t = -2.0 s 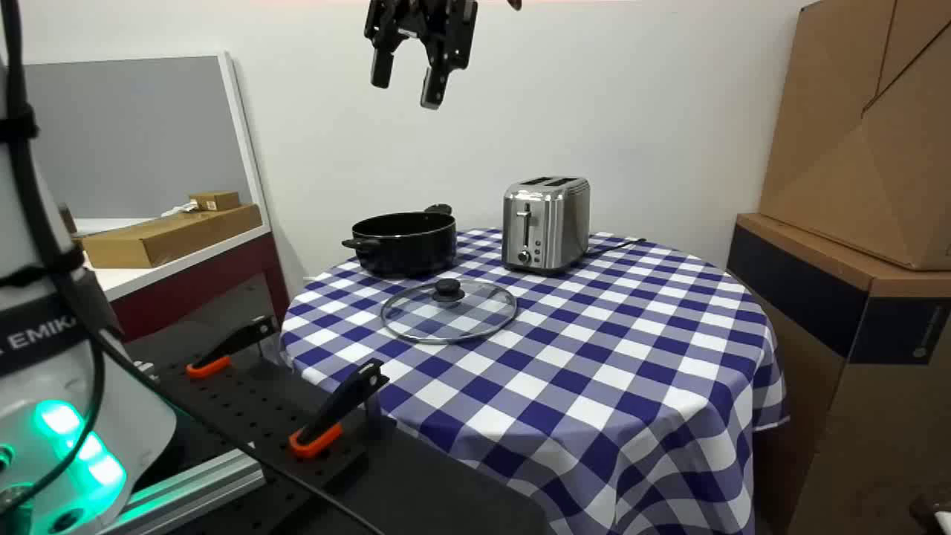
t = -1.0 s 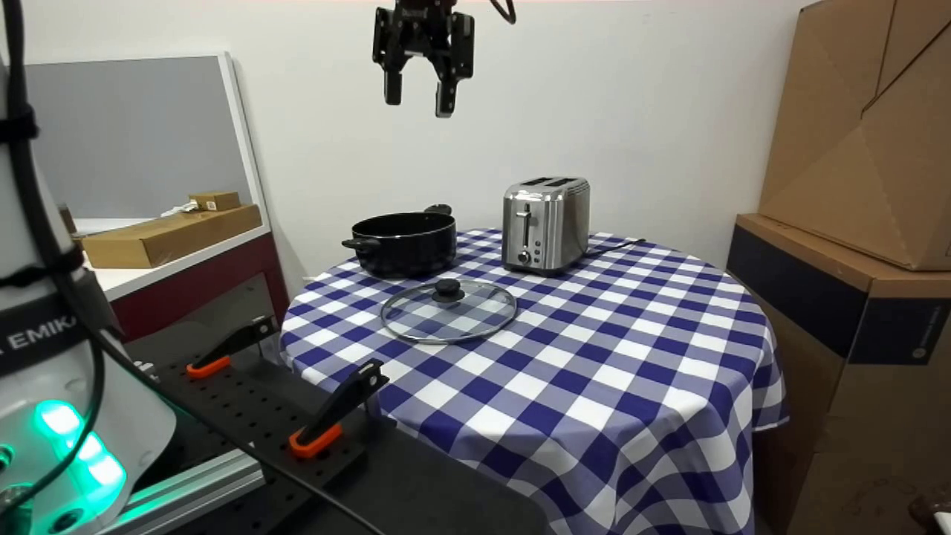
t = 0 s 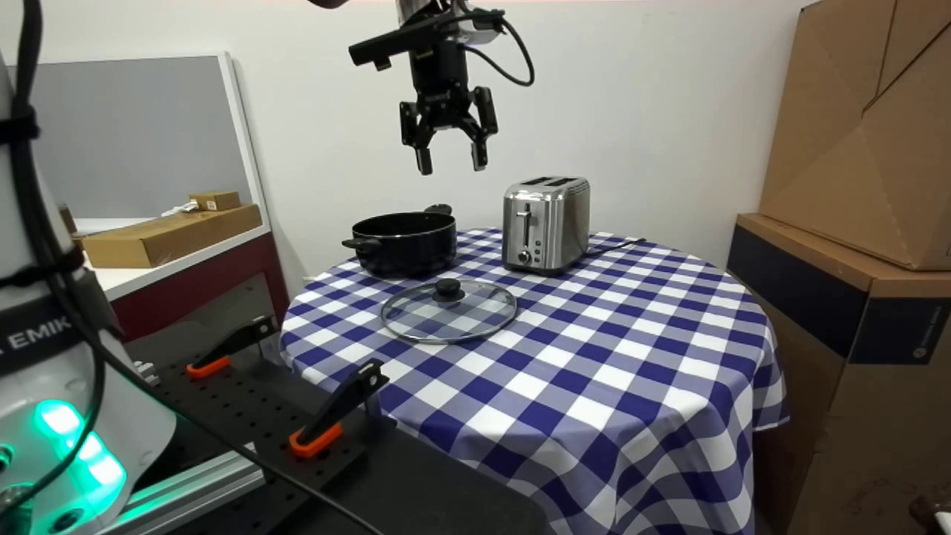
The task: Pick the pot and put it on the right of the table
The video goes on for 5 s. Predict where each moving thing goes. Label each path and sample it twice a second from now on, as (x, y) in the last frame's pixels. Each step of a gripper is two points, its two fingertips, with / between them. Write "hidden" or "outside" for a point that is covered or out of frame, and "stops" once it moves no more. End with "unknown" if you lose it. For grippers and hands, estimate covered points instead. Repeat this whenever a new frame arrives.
gripper: (480, 171)/(431, 176) (512, 152)/(460, 156) (476, 168)/(426, 172) (429, 175)/(384, 178) (428, 178)/(385, 181) (437, 184)/(397, 184) (456, 211)/(426, 204) (441, 211)/(425, 199) (450, 226)/(442, 214) (445, 235)/(439, 225) (433, 247)/(431, 243)

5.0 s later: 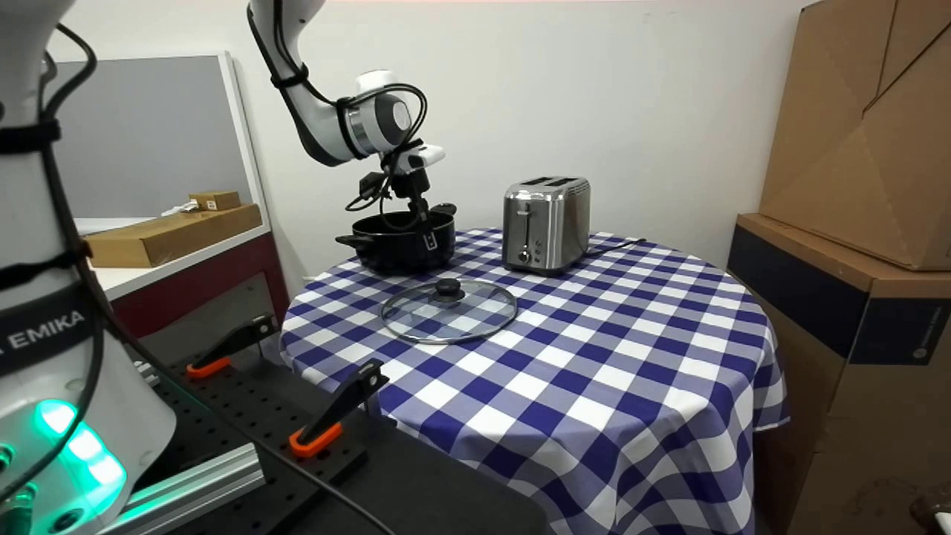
black pot with two handles: (403, 242) (405, 240) (406, 229) (419, 185) (440, 122) (488, 66) (575, 54) (648, 94) (694, 159) (683, 223) (672, 251)
gripper: (433, 247)/(431, 243) (418, 251)/(418, 250) (418, 248)/(418, 248) (424, 207)/(424, 206) (452, 137)/(452, 136) (502, 79)/(502, 79) (583, 59)/(582, 58) (645, 111)/(645, 111) (665, 188)/(666, 187) (655, 258)/(656, 257) (615, 295)/(616, 294)

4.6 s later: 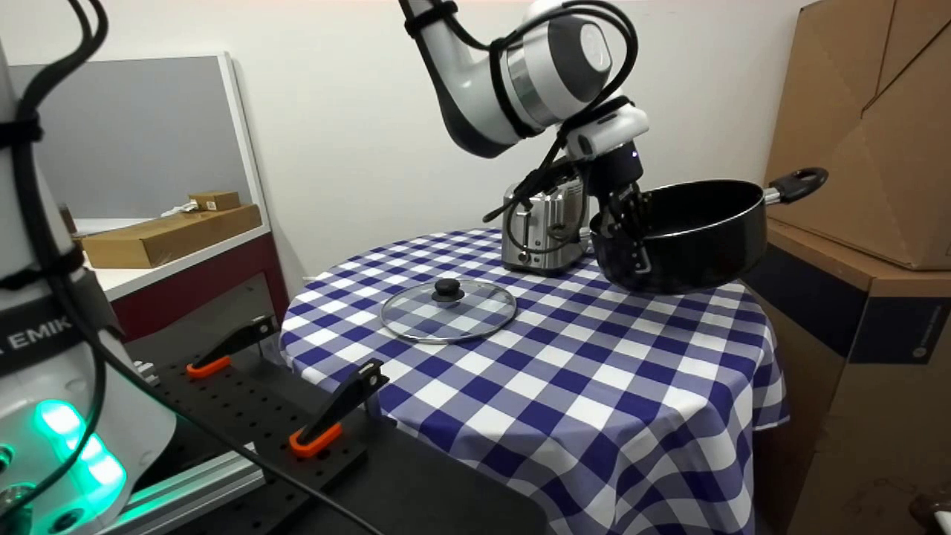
black pot with two handles: (679, 236) (670, 255) (660, 274) (652, 287) (648, 289) stops
gripper: (646, 268)/(646, 267) (612, 299)/(613, 297) (615, 310)/(616, 309) (601, 315)/(603, 314) (600, 307)/(610, 299) (596, 260)/(619, 239) (544, 193)/(555, 173) (459, 163)/(459, 149) (468, 144)/(449, 140) (468, 99)/(434, 102) unknown

